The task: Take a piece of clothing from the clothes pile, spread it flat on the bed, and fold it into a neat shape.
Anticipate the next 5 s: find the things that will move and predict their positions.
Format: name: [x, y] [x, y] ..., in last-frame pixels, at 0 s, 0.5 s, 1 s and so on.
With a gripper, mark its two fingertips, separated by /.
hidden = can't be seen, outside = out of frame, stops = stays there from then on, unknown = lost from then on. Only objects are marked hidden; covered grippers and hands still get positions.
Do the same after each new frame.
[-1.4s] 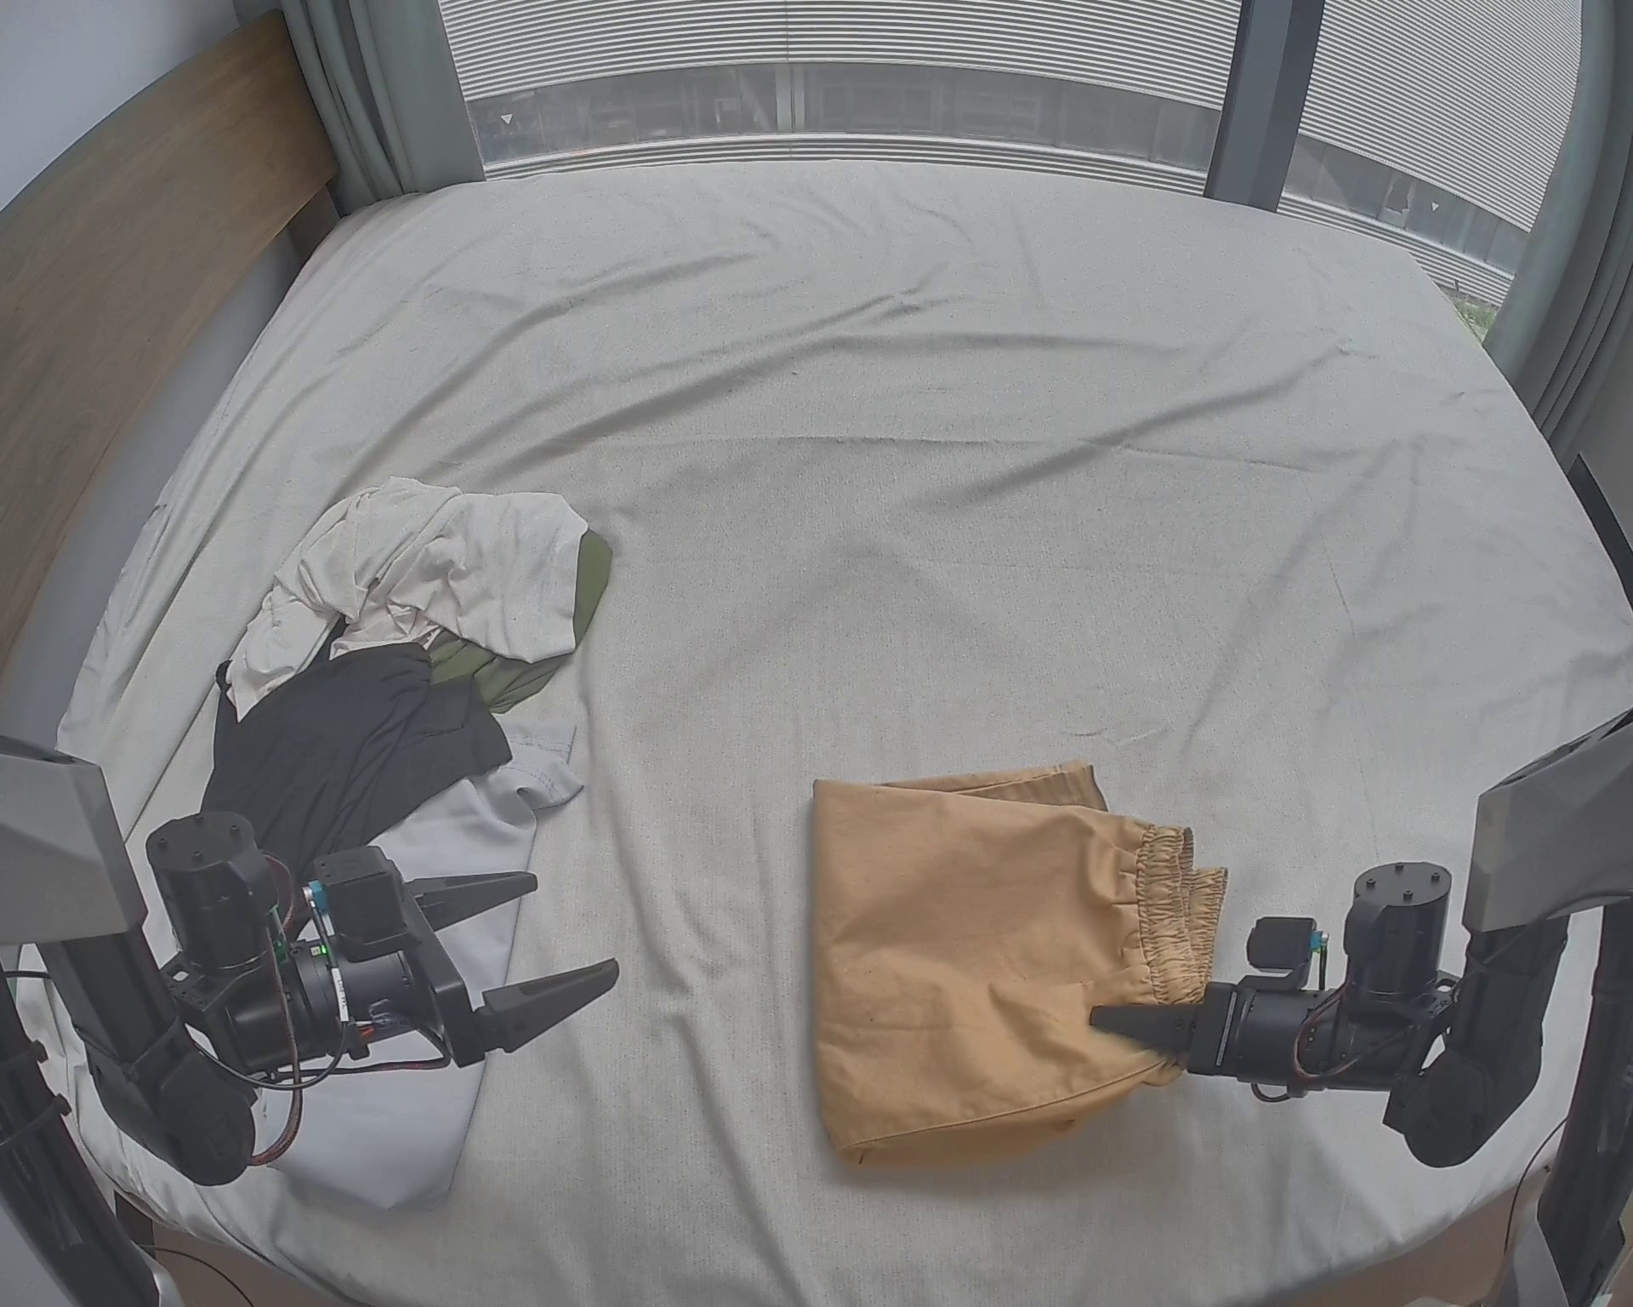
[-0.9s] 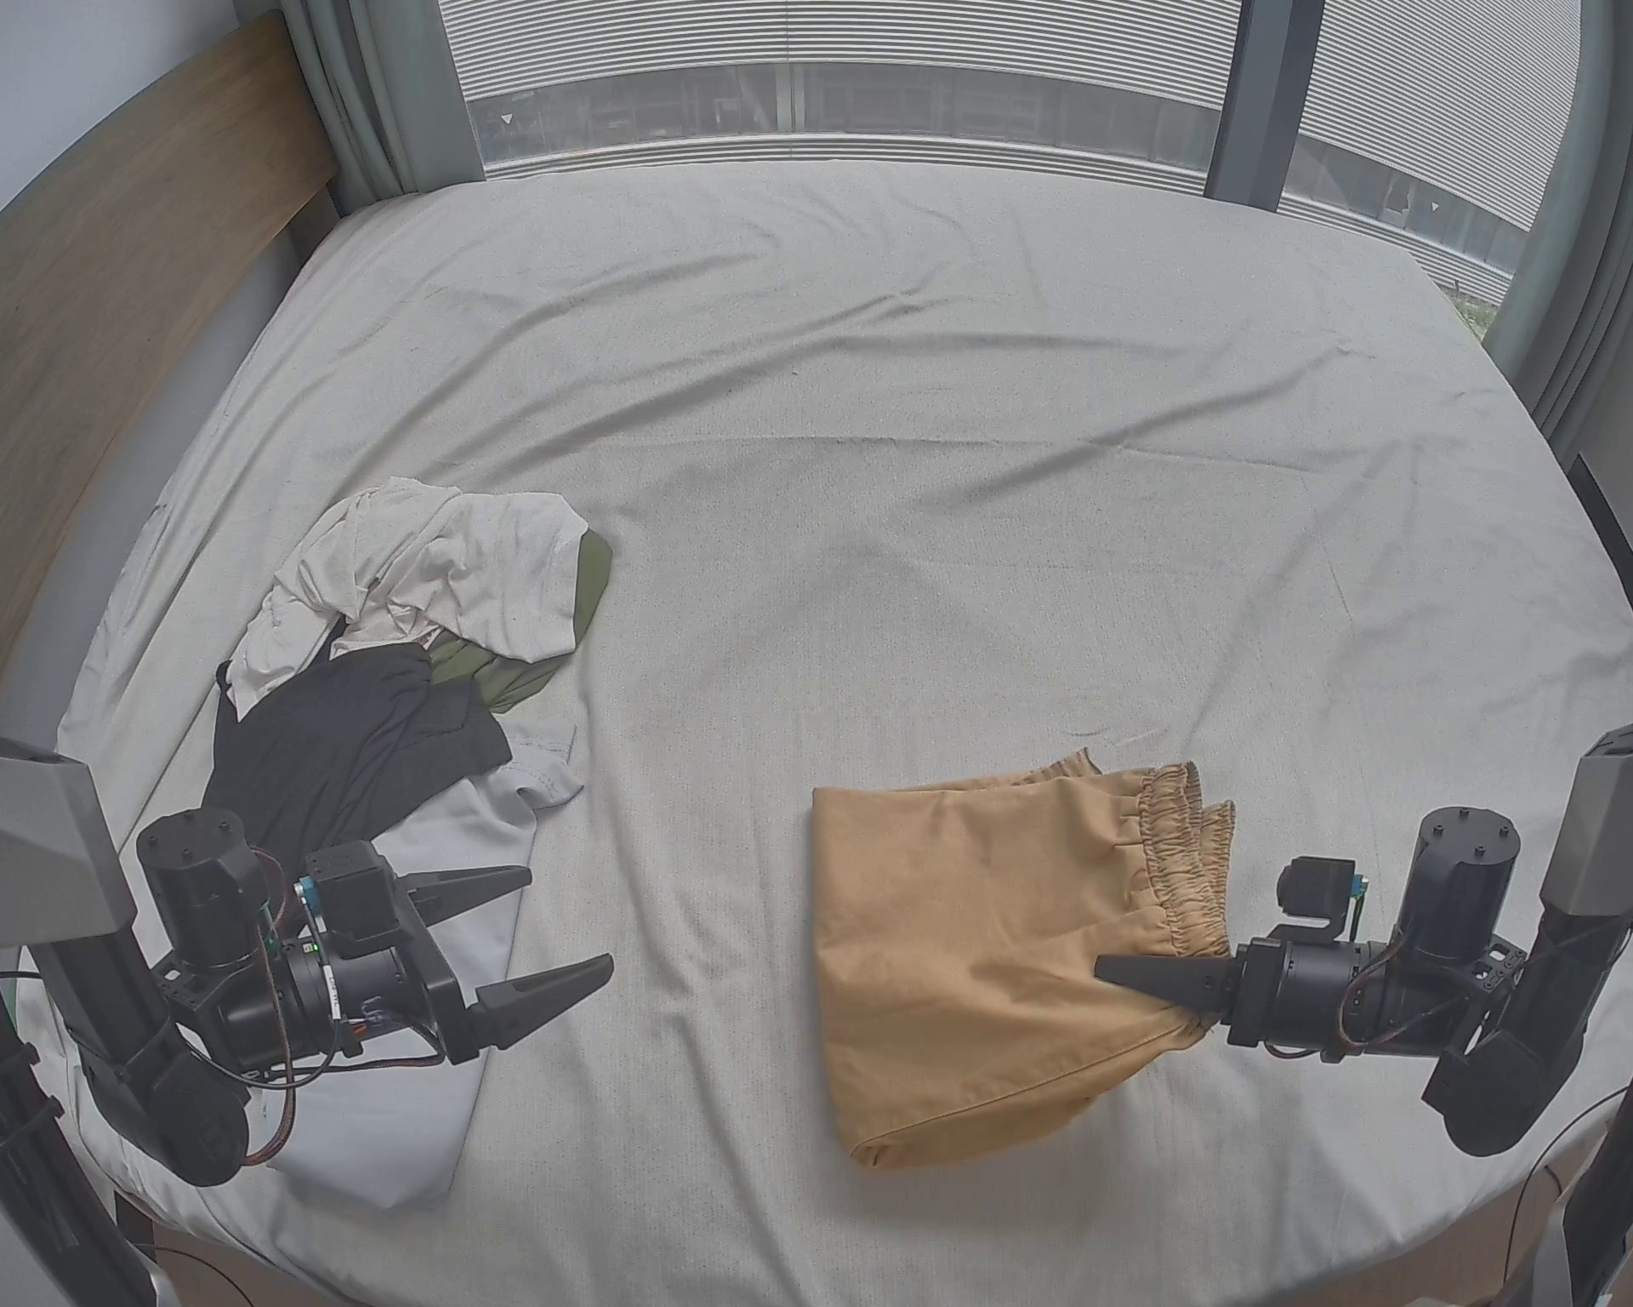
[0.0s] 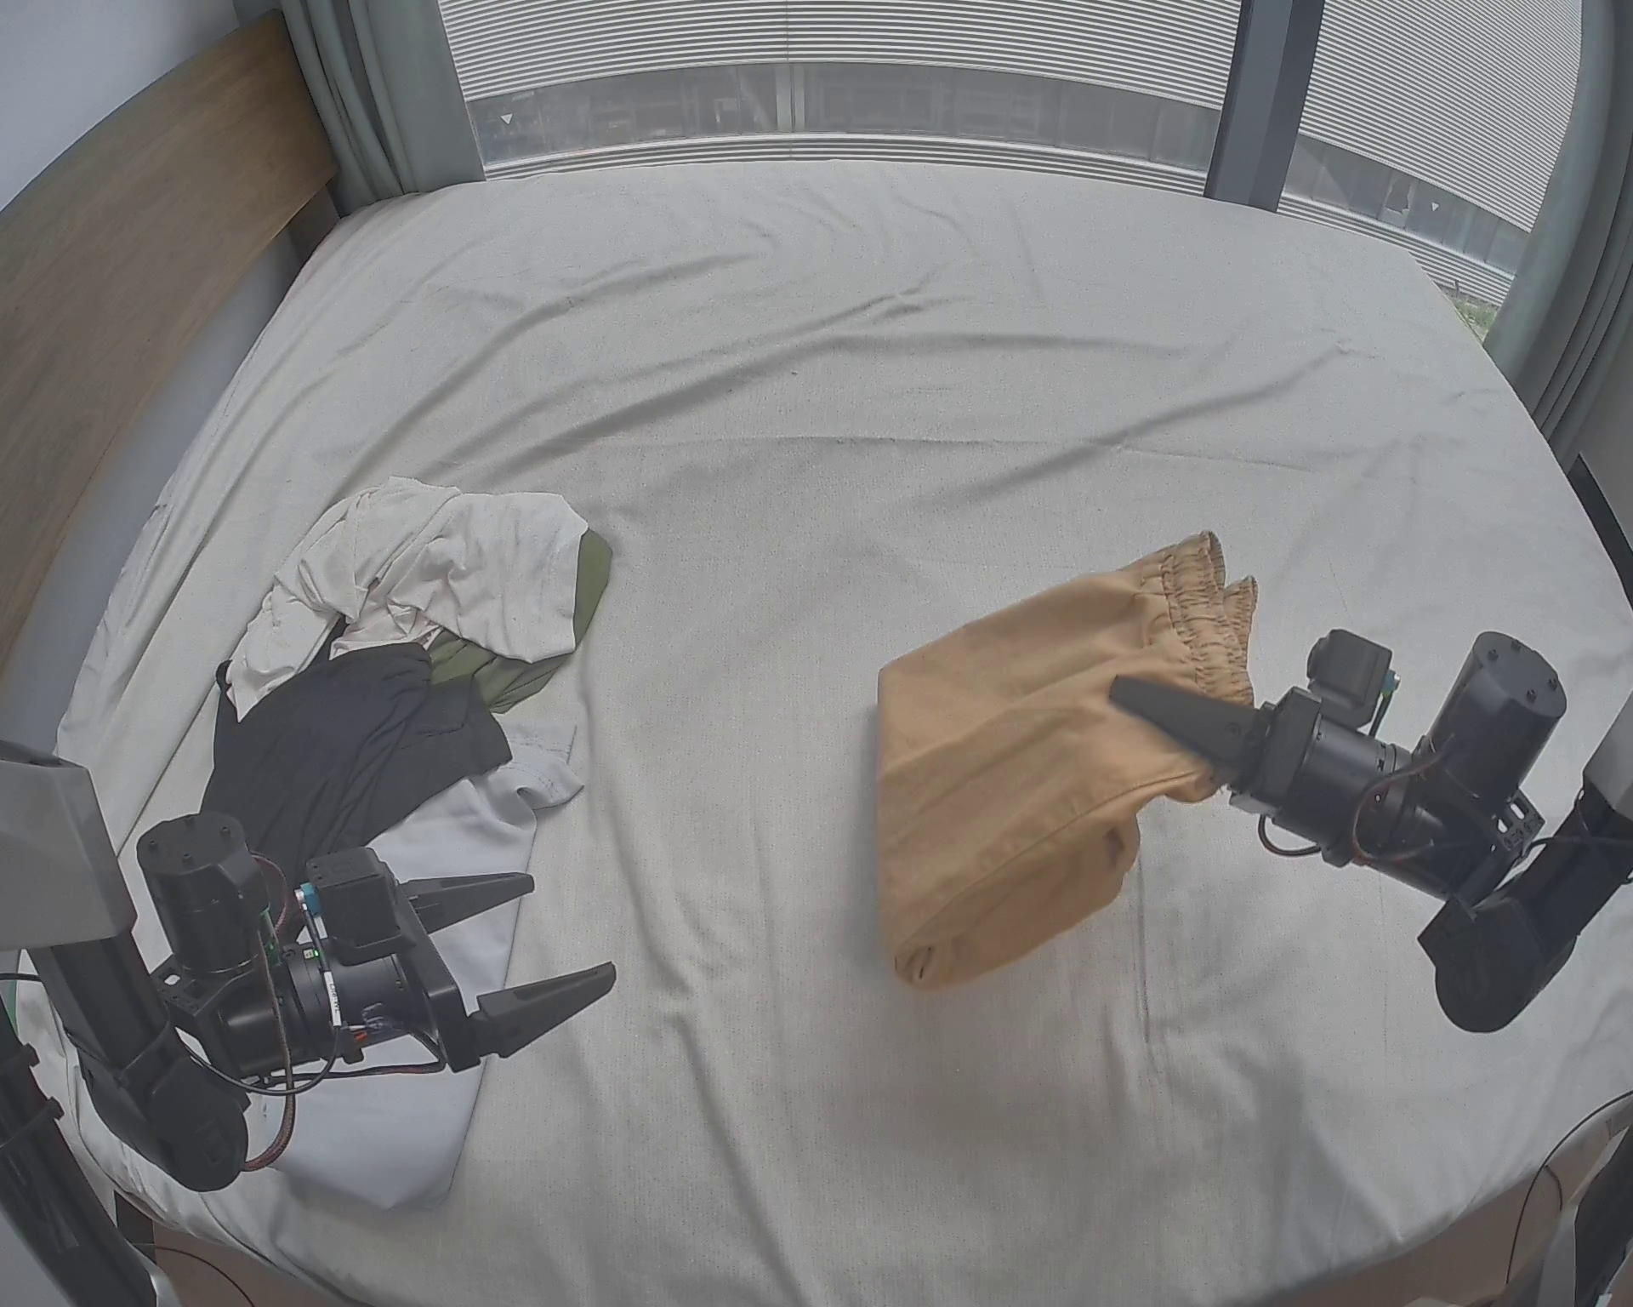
folded tan shorts: [1049, 758] [1076, 646] [1076, 595] [1067, 587] [1067, 631] [1068, 667] [1073, 673] stops
robot's left gripper: [530, 882]/[607, 972] [531, 883]/[608, 973] [532, 887]/[609, 977] [535, 895]/[612, 984] [536, 903]/[612, 992] [542, 909]/[618, 1000] [542, 907]/[618, 997] [540, 910]/[615, 1001] [515, 901]/[576, 1002] [390, 962]/[374, 1117] [299, 1167]/outside
robot's right gripper: [1120, 664]/[1122, 671] [1143, 558]/[1146, 567] [1128, 490]/[1132, 501] [1116, 486]/[1120, 496] [1126, 586]/[1131, 595] [1175, 677]/[1182, 685] [1167, 698]/[1194, 719] [1250, 740]/[1290, 756] [1308, 741]/[1342, 741] [1347, 857]/[1364, 804] [1479, 1050]/[1471, 947]

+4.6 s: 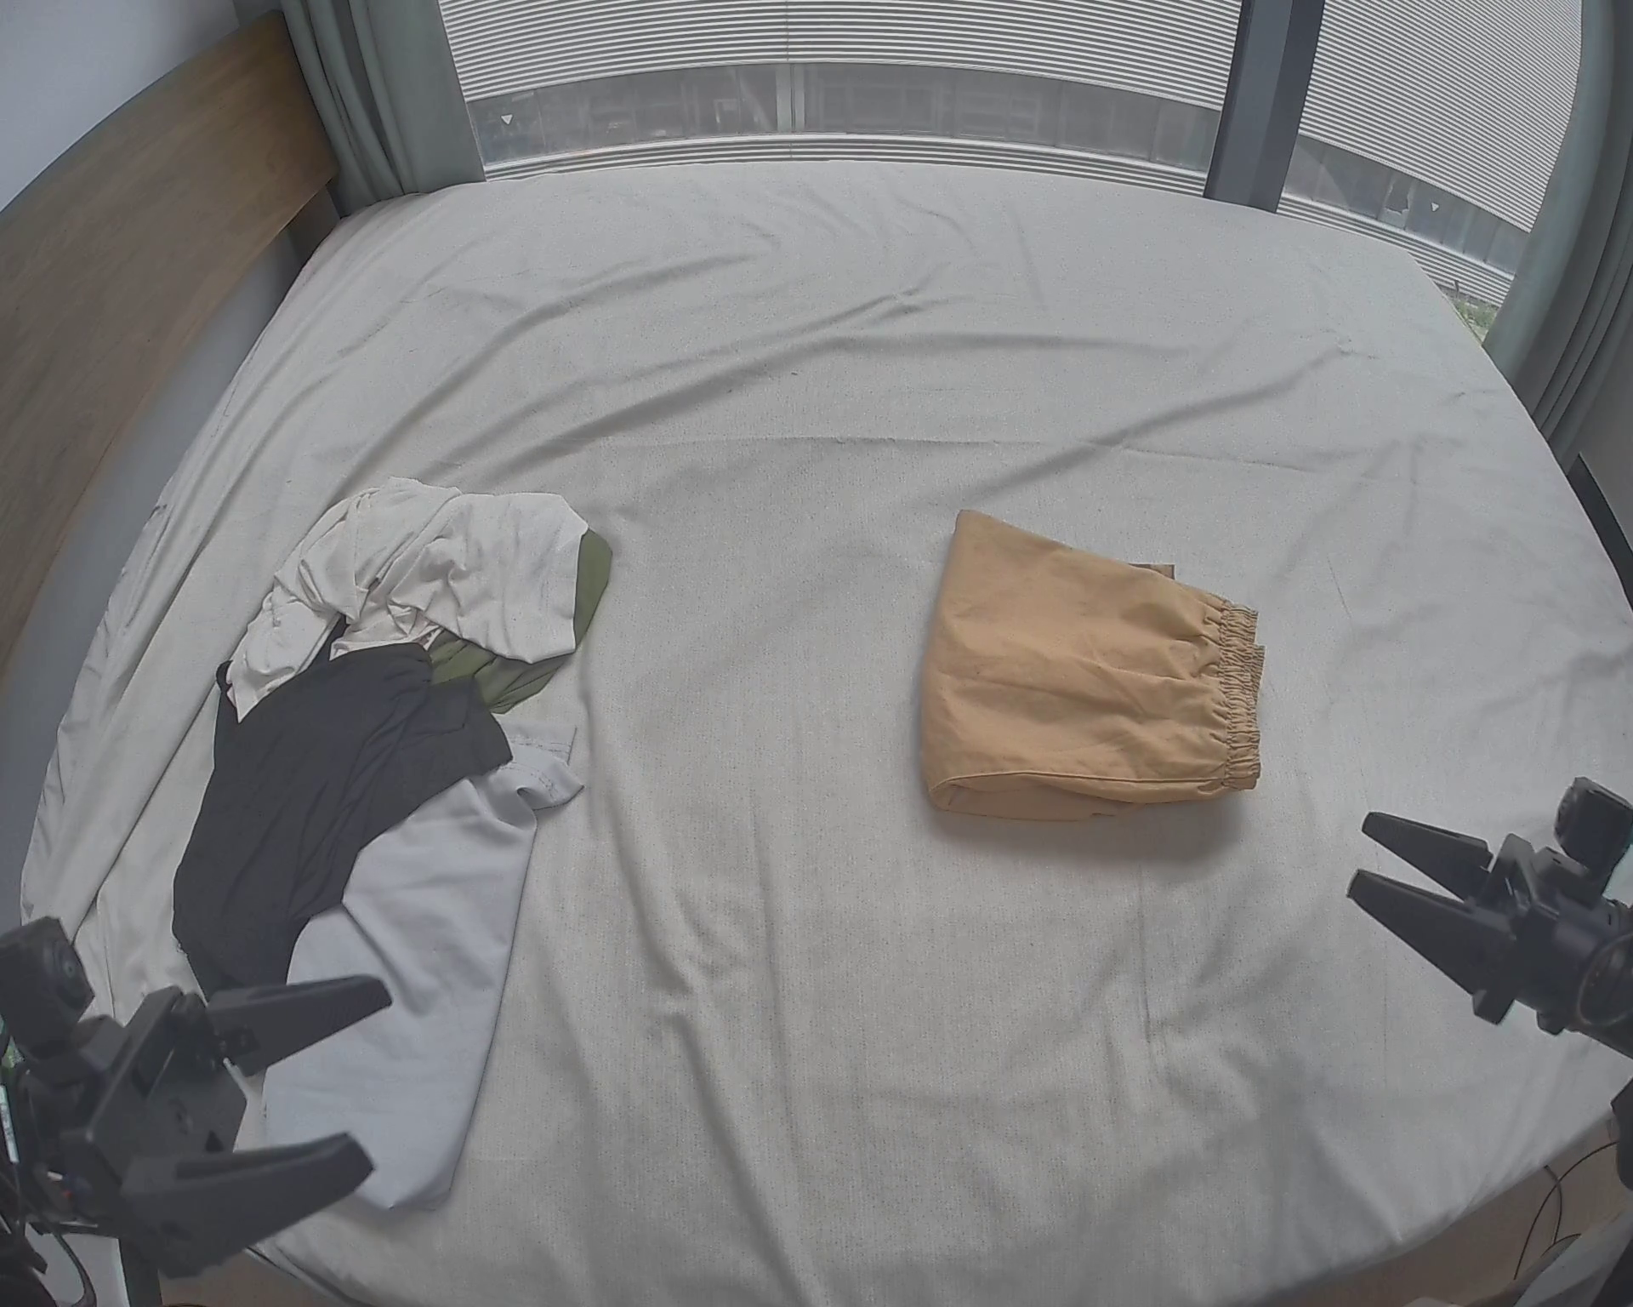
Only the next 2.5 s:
robot's left gripper: [365, 1003]/[340, 1172] [284, 1193]/outside [233, 1263]/outside [170, 1194]/outside [135, 1101]/[227, 1214] [74, 1084]/[180, 1152]
robot's right gripper: [1371, 884]/[1382, 822] [1500, 1097]/[1492, 985] [1514, 1240]/[1560, 1083] [1572, 1057]/outside [1548, 1082]/[1630, 1030] [1545, 1085]/[1628, 1031]

